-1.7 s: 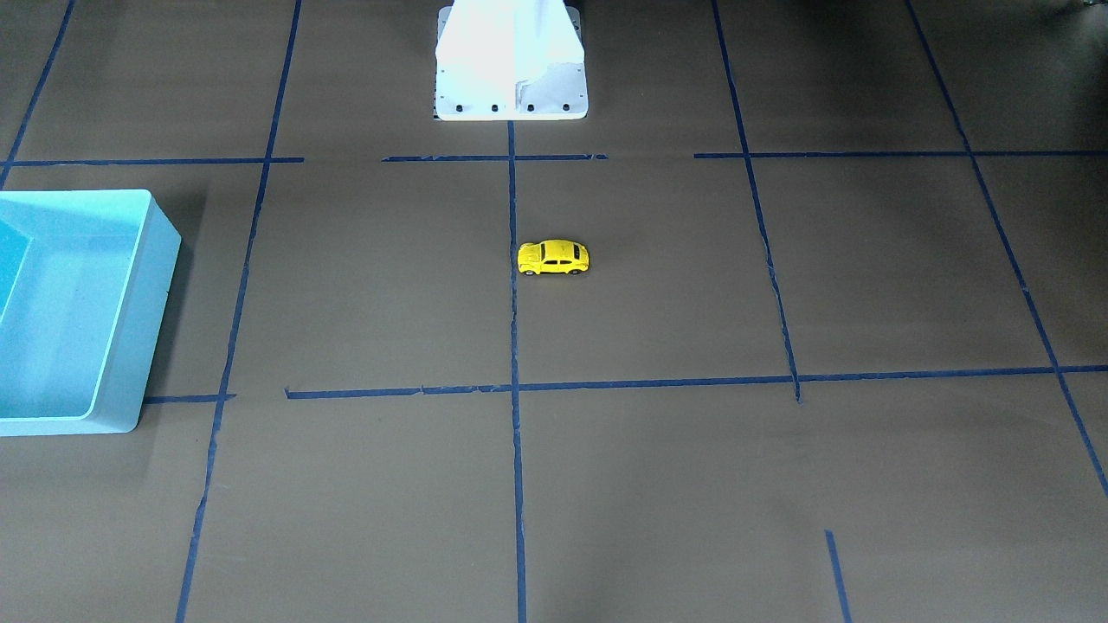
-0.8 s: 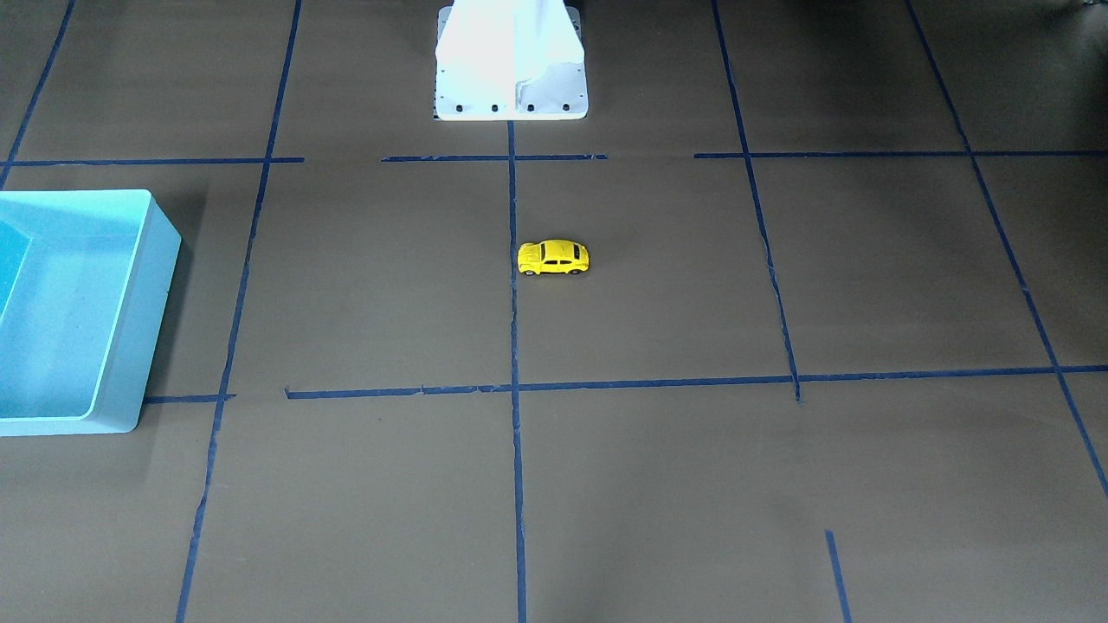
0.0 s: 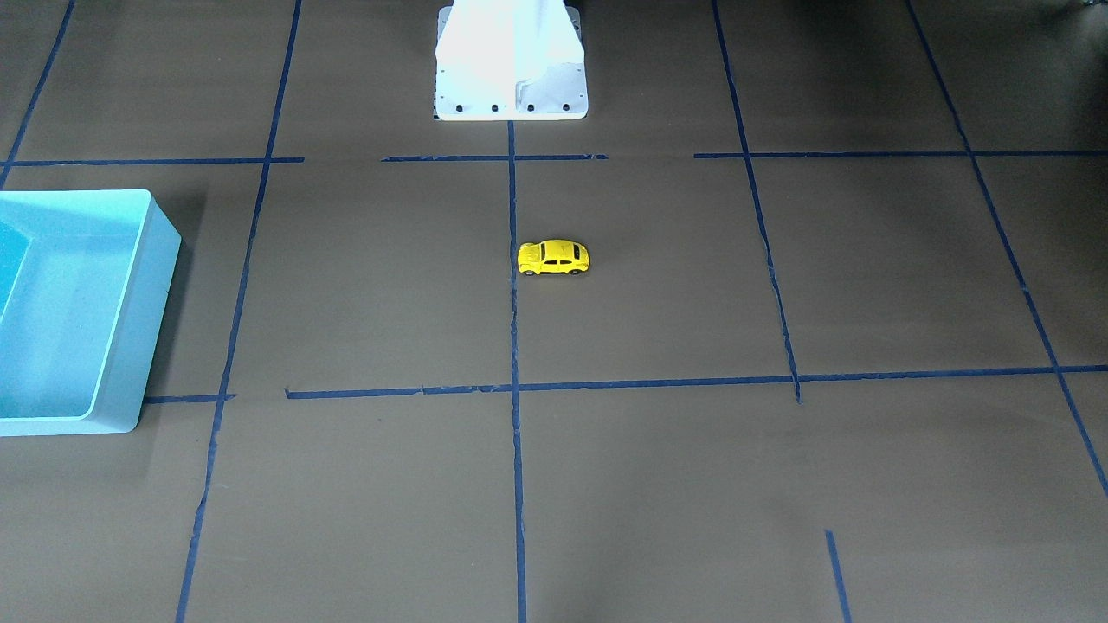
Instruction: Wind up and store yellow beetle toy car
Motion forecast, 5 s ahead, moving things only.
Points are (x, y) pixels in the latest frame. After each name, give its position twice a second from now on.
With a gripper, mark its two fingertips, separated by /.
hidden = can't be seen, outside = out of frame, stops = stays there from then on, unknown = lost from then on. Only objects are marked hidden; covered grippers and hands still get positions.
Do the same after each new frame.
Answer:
robot's left gripper: outside outside outside/(1043, 208) (935, 254)/(864, 213) (739, 235)/(710, 183) (654, 227)/(652, 175) (615, 249)/(614, 197) (583, 253)/(581, 202) (555, 276)/(553, 225) (547, 269)/(547, 219) (547, 280)/(546, 231)

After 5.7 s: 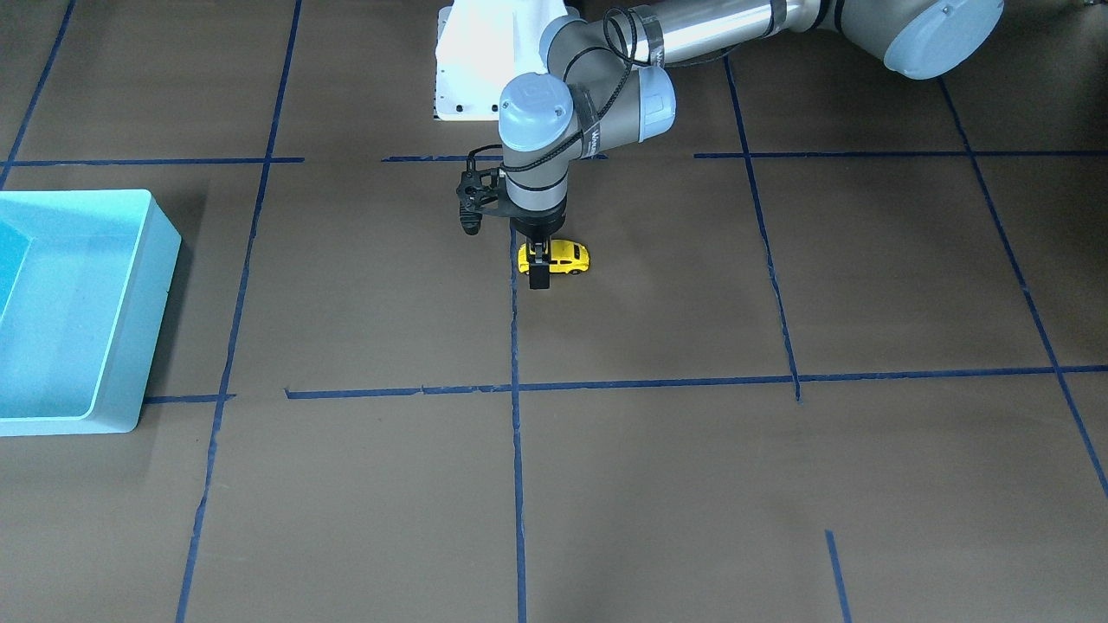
yellow beetle toy car: (554, 258) (554, 258) (554, 258) (554, 258) (554, 260) (550, 263) (549, 266) (550, 268) (551, 270) (570, 271) (591, 273)
robot's left gripper: (541, 285)/(540, 237) (537, 283)/(537, 239) (538, 280)/(537, 244) (540, 279)/(540, 247) (539, 276)/(539, 250) (536, 279)/(536, 252) (531, 283)/(532, 256) (530, 283)/(531, 257) (537, 285)/(538, 259) (553, 287)/(554, 260) (574, 288)/(575, 261)

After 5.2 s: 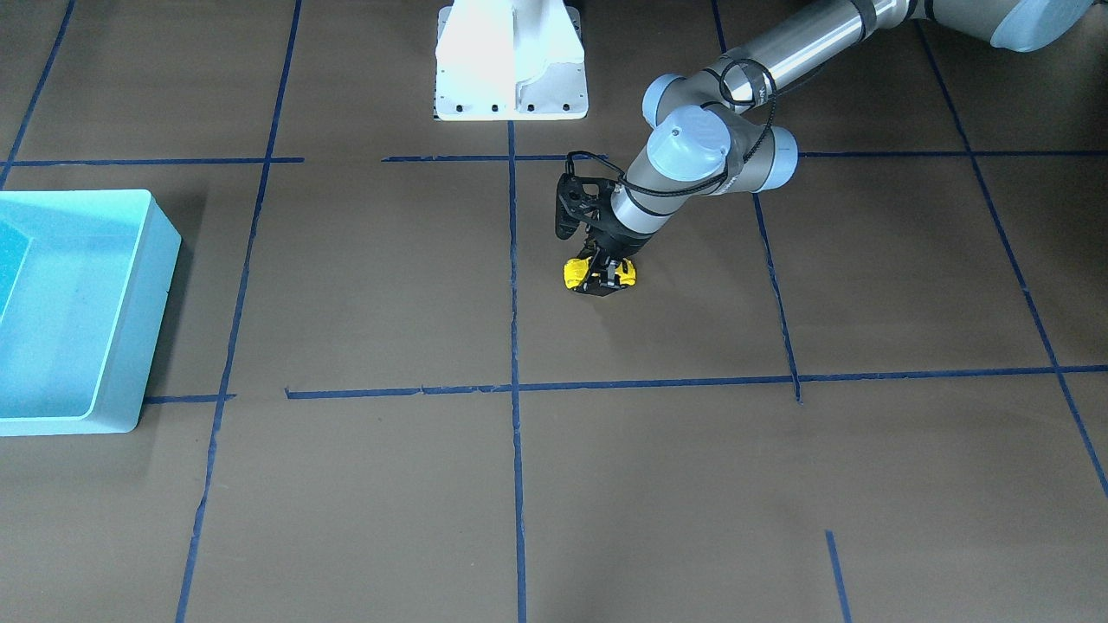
yellow beetle toy car: (599, 273) (640, 275) (607, 276) (574, 278) (506, 282) (365, 292) (223, 302) stops
robot's left gripper: (585, 289)/(585, 262) (623, 290)/(622, 263) (653, 286)/(652, 259) (671, 299)/(667, 252) (684, 305)/(677, 255) (747, 297)/(727, 240) (833, 242)/(797, 187) (934, 231)/(879, 185) (1073, 222)/(1001, 195) outside/(1106, 198) outside
robot's right gripper: outside outside outside outside outside outside outside outside outside outside (76, 256)/outside

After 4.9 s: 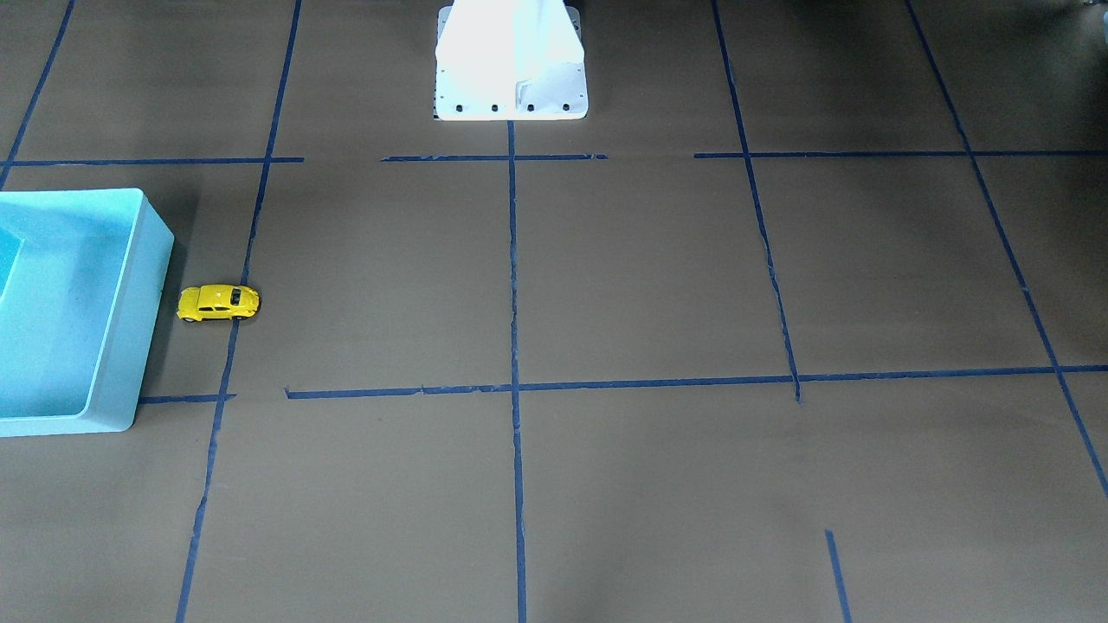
yellow beetle toy car: (218, 303) (218, 303) (218, 303) (218, 303) (218, 303) (218, 303) (215, 300) (203, 290) (191, 281) (148, 231) (115, 245)
robot's right gripper: (40, 267)/outside (114, 247)/(54, 307) (176, 244)/(144, 303) (236, 247)/(219, 300) (227, 251)/(215, 304) (217, 262)/(210, 314) (218, 269)/(210, 321) (219, 291)/(215, 314) (192, 267)/(187, 289) (134, 206)/(125, 229) (85, 222)/(78, 246)

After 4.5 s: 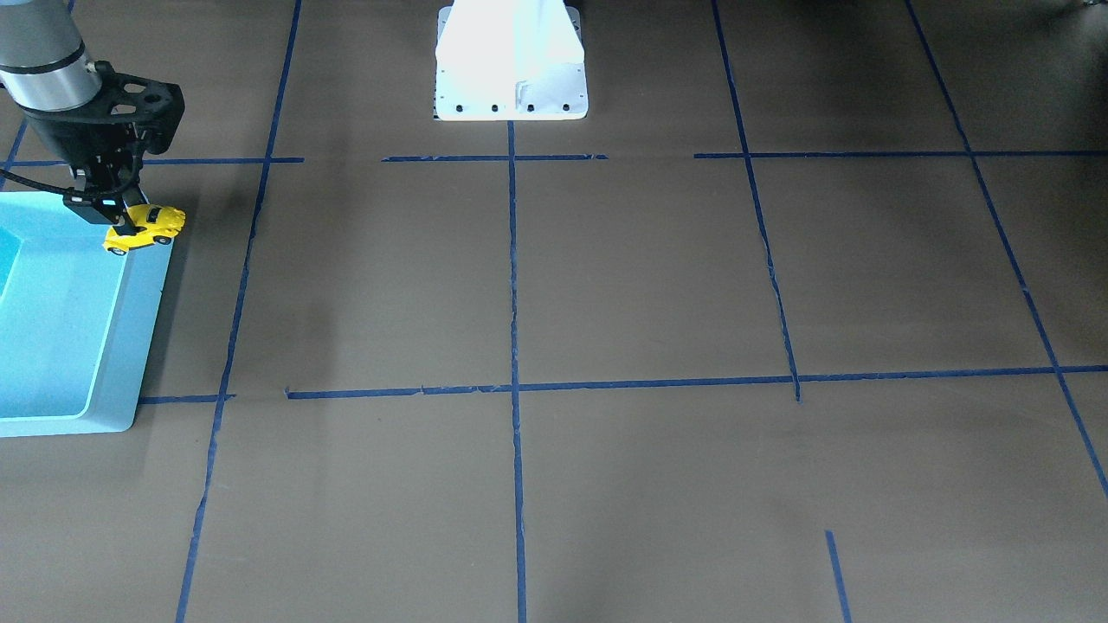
yellow beetle toy car: (145, 228) (114, 245) (82, 262) (56, 285) (62, 310) (64, 318) stops
robot's right gripper: (132, 205)/(123, 228) (83, 224)/(76, 248) (60, 251)/(54, 274) (42, 274)/(36, 298) (39, 293)/(33, 318) (44, 275)/(30, 324) outside outside outside outside outside

